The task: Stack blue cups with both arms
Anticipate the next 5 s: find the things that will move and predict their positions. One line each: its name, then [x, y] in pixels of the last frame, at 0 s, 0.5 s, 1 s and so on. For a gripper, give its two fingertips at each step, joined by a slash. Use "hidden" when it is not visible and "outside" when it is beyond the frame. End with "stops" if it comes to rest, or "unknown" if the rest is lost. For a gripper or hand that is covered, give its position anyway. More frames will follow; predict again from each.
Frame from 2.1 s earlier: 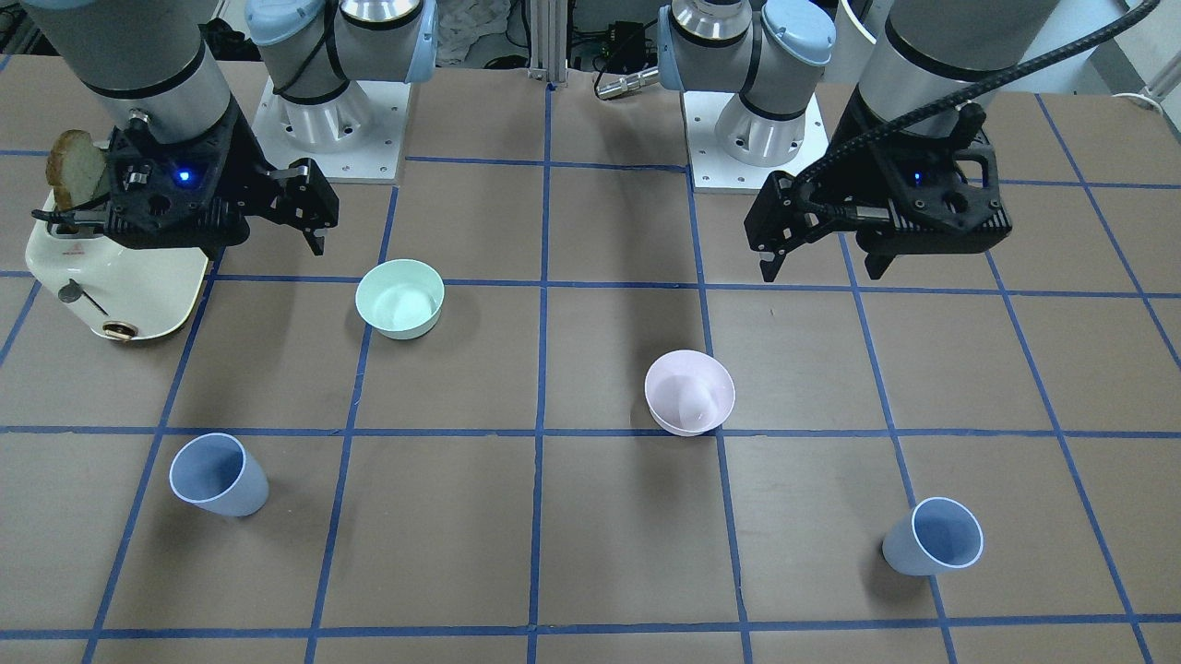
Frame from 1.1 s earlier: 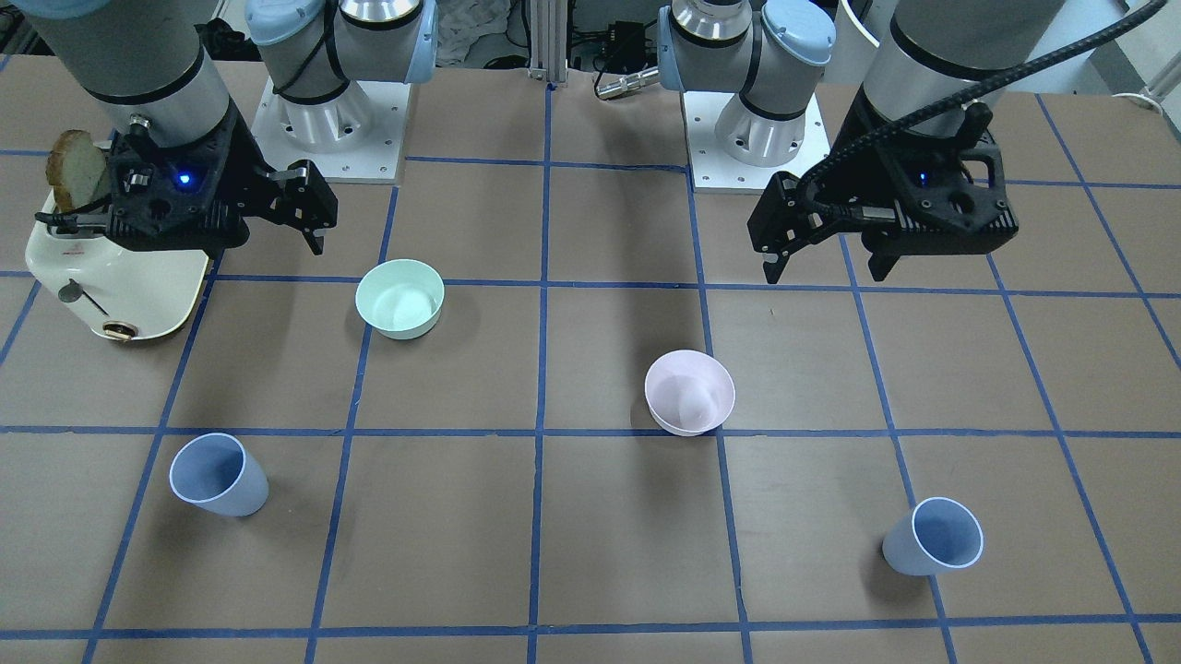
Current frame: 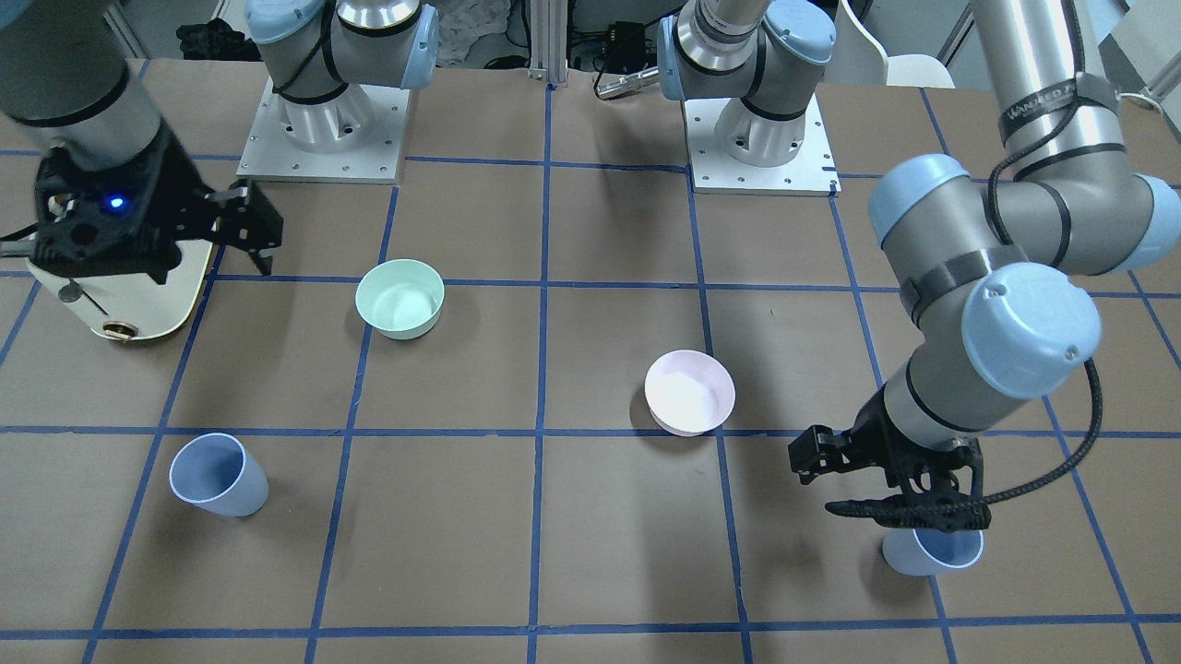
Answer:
blue cup: [220, 474] [220, 474] [220, 474] [220, 474] [220, 474] [220, 474] [196, 471] [198, 469] [205, 468] stops
blue cup: [932, 537] [932, 537] [932, 537] [925, 533] [909, 544] [892, 557] [656, 514] [596, 508] [569, 508] [543, 508] [543, 492]
robot's left gripper: [887, 483]/[809, 480] [933, 510]/[860, 510] [922, 526]/[867, 526] [896, 527]/[893, 527] [900, 534]/[897, 534] [798, 551]/[795, 551] [618, 508]/[614, 508] [521, 467]/[518, 467] [495, 501]/[492, 502] [510, 502]/[507, 503] [511, 488]/[508, 488]
robot's right gripper: [247, 288]/[152, 295] [175, 443]/[82, 447] [198, 484]/[113, 491] [214, 479]/[132, 487] [222, 475]/[152, 483] [195, 471]/[185, 473] [161, 474]/[156, 475] [170, 477]/[166, 477] [176, 475]/[172, 476] stops

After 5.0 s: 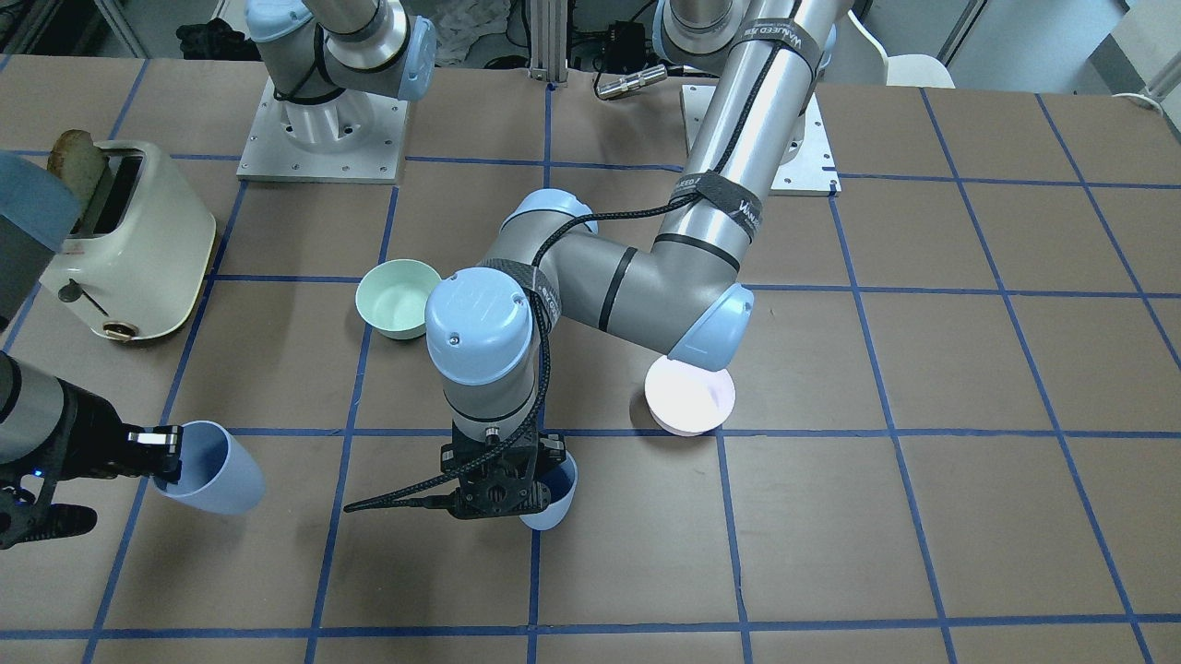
blue cup: [212, 467] [212, 467] [212, 467] [212, 467] [258, 458] [383, 436] [471, 427] [503, 437] [521, 449] [524, 462] [527, 463]
robot's left gripper: [511, 487]/[508, 487] [508, 480]/[505, 481] [506, 474]/[503, 474] [516, 470]/[491, 472] [580, 474]/[497, 480] [711, 434]/[615, 432] [760, 322]/[663, 316] [764, 274]/[677, 269] [816, 278]/[726, 273] [827, 271]/[737, 266] [829, 269]/[738, 264]
robot's right gripper: [179, 471]/[174, 472] [178, 472]/[173, 472] [178, 471]/[174, 472] [179, 471]/[175, 471] [201, 466]/[196, 466] [344, 429]/[340, 428] [463, 410]/[459, 409] [488, 417]/[484, 416] [492, 434]/[488, 433] [493, 437]/[488, 436] [517, 445]/[457, 428]

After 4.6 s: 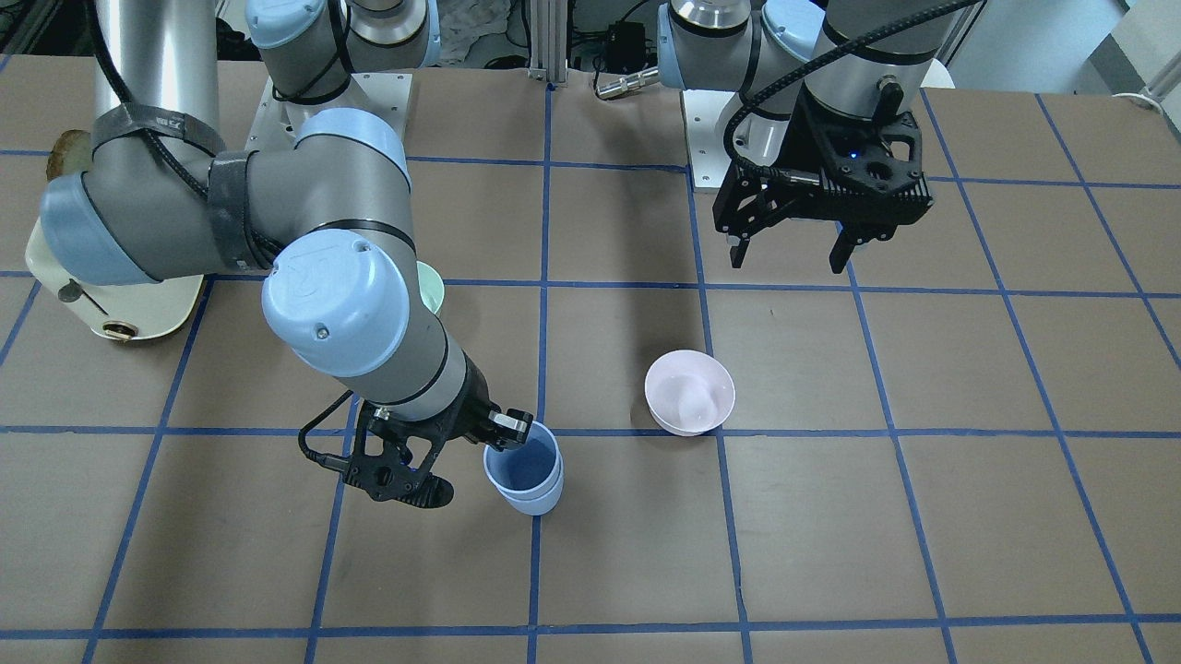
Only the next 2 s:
robot's right gripper: [497, 439]/[485, 435] [513, 447]/[444, 427] [402, 411]/[312, 406] [327, 310]/[236, 308] [323, 266]/[231, 265]

